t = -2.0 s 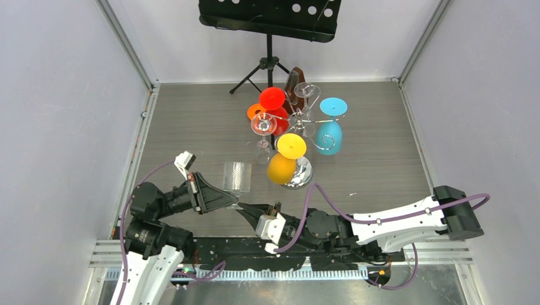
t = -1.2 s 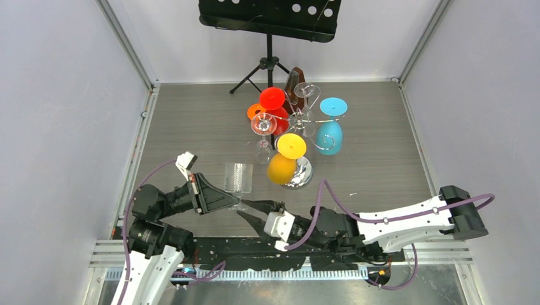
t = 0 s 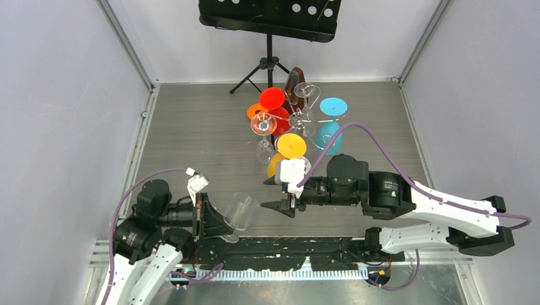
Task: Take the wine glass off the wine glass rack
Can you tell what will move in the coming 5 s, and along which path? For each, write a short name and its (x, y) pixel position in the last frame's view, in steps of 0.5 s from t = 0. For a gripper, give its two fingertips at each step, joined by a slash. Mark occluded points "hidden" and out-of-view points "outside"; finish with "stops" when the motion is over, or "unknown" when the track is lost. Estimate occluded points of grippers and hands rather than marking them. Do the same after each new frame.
short clear ribbed glass: (239, 216) (235, 228) (234, 230) (234, 231) (240, 232) (245, 233) (287, 213) (326, 190) (356, 169) (365, 150) (366, 130)
robot's left gripper: (233, 228)/(233, 229) (227, 240)/(227, 241) (226, 242)/(226, 243) (225, 243)/(225, 244) (225, 244)/(225, 246) (225, 227)/(228, 248) (224, 214)/(232, 234) (223, 203)/(235, 220) (219, 195)/(235, 210) (216, 192)/(233, 205) (215, 191)/(233, 204)
robot's right gripper: (262, 204)/(264, 183) (262, 235)/(256, 215) (251, 242)/(244, 223) (246, 244)/(242, 234) (242, 241)/(241, 240) (254, 240)/(254, 239) (290, 221)/(290, 220) (326, 191)/(327, 191) (355, 169)/(356, 169) (361, 146)/(362, 146) (364, 123)/(365, 124)

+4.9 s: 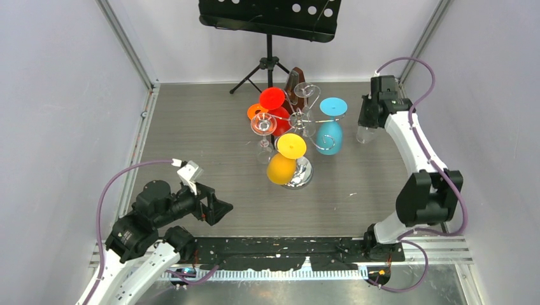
short clear ribbed glass: (366, 131) (367, 127) (368, 122) stops
robot's left gripper: (215, 191)/(233, 205) (216, 191)/(233, 204) (216, 191)/(234, 204) (217, 191)/(235, 203) (216, 191)/(235, 203) (214, 186)/(235, 198) (219, 162)/(239, 173) (239, 146)/(257, 148) (244, 131)/(256, 128) (254, 127)/(261, 123) (256, 127)/(261, 123)
robot's right gripper: (363, 125)/(364, 125) (366, 119)/(366, 119) (365, 112)/(365, 112) (362, 113)/(367, 114) (367, 97)/(379, 100) (373, 107)/(388, 111) (370, 120)/(386, 123) (367, 137)/(381, 137) (362, 148)/(374, 148) stops

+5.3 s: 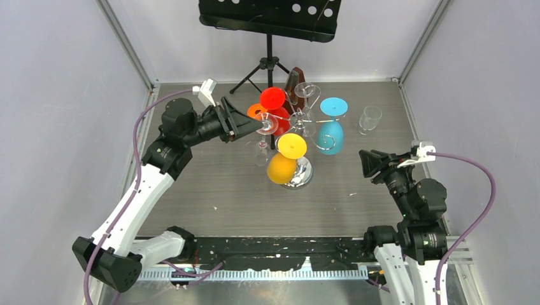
tall clear wine flute: (264, 138) (265, 137) (265, 135) (266, 131) (264, 127) (261, 121) (261, 120) (265, 123) (269, 124) (267, 131) (264, 139)
robot's left gripper: (257, 127)/(261, 123) (260, 126)/(263, 123) (261, 125)/(262, 124) (262, 125)/(262, 124) (257, 125)/(257, 125) (252, 118)/(253, 118) (257, 113)/(258, 112) (263, 117)/(263, 117) (265, 120)/(265, 120) (268, 122)/(268, 122) (263, 128)/(263, 128)

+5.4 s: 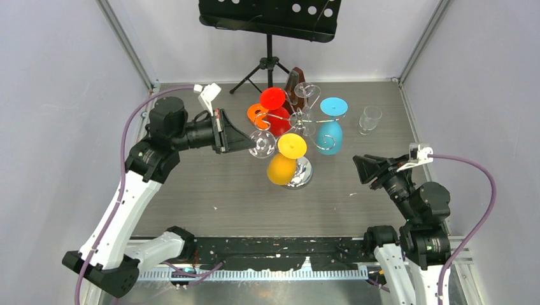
tall clear wine flute: (262, 145) (247, 170) (237, 184) (233, 185) (236, 185) (244, 188) (248, 189) (247, 186) (243, 182) (241, 178) (251, 175)
robot's left gripper: (255, 143)/(255, 143) (241, 172)/(242, 172) (234, 189)/(234, 190) (231, 194)/(231, 195) (232, 198)/(232, 199) (234, 207)/(234, 208) (238, 208)/(238, 209) (238, 208)/(238, 209) (237, 206)/(237, 207) (229, 202)/(229, 203) (243, 196)/(244, 197)
robot's right gripper: (355, 156)/(364, 154) (339, 162)/(347, 158) (327, 172)/(332, 167) (296, 193)/(301, 186) (281, 199)/(287, 192) (266, 199)/(274, 194) (253, 196)/(261, 193) (245, 194)/(252, 192) (250, 197)/(258, 195) (272, 196)/(281, 191) (282, 191)/(291, 184)

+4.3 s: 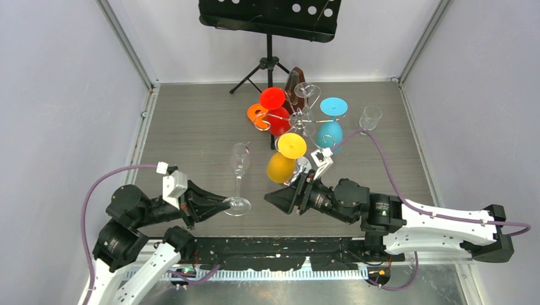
tall clear wine flute: (239, 179) (246, 175) (259, 175) (261, 176) (264, 184) (266, 187) (264, 188) (260, 188) (263, 188) (279, 179) (285, 176)
robot's left gripper: (230, 202)/(231, 203) (237, 194)/(237, 195) (254, 203)/(255, 204) (262, 210)/(262, 211) (267, 223)/(267, 225) (270, 229)/(270, 230) (270, 232)/(271, 233) (270, 233)/(271, 234) (259, 213)/(267, 236) (249, 185)/(260, 209) (234, 164)/(249, 182)
robot's right gripper: (266, 196)/(275, 193) (280, 191)/(289, 184) (290, 193)/(299, 185) (292, 201)/(299, 192) (275, 210)/(283, 202) (262, 215)/(271, 207) (258, 218)/(263, 214) (256, 214)/(257, 213) (267, 214)/(268, 213) (290, 200)/(291, 199) (302, 188)/(303, 186)

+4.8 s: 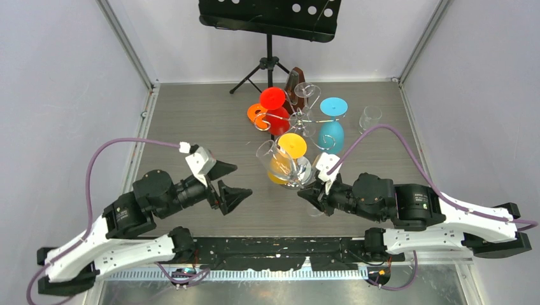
tall clear wine flute: (288, 173) (281, 180) (274, 188) (270, 188) (262, 190) (254, 192) (249, 193) (244, 194) (241, 191) (233, 183) (217, 170)
robot's left gripper: (238, 168)/(253, 190) (230, 166)/(245, 177) (226, 172)/(236, 176) (227, 179)/(235, 182) (229, 181)/(235, 184) (230, 183)/(234, 186) (231, 188)/(233, 189) (230, 190)/(230, 191) (224, 187)/(224, 188) (209, 183)/(210, 183) (192, 166)/(193, 166)
robot's right gripper: (299, 191)/(300, 190) (303, 186)/(303, 184) (301, 190)/(301, 188) (299, 189)/(299, 187) (292, 189)/(292, 188) (284, 190)/(284, 188) (281, 190)/(281, 188) (279, 189)/(279, 187) (275, 191)/(279, 178) (292, 186)/(300, 170) (296, 189)/(305, 174)

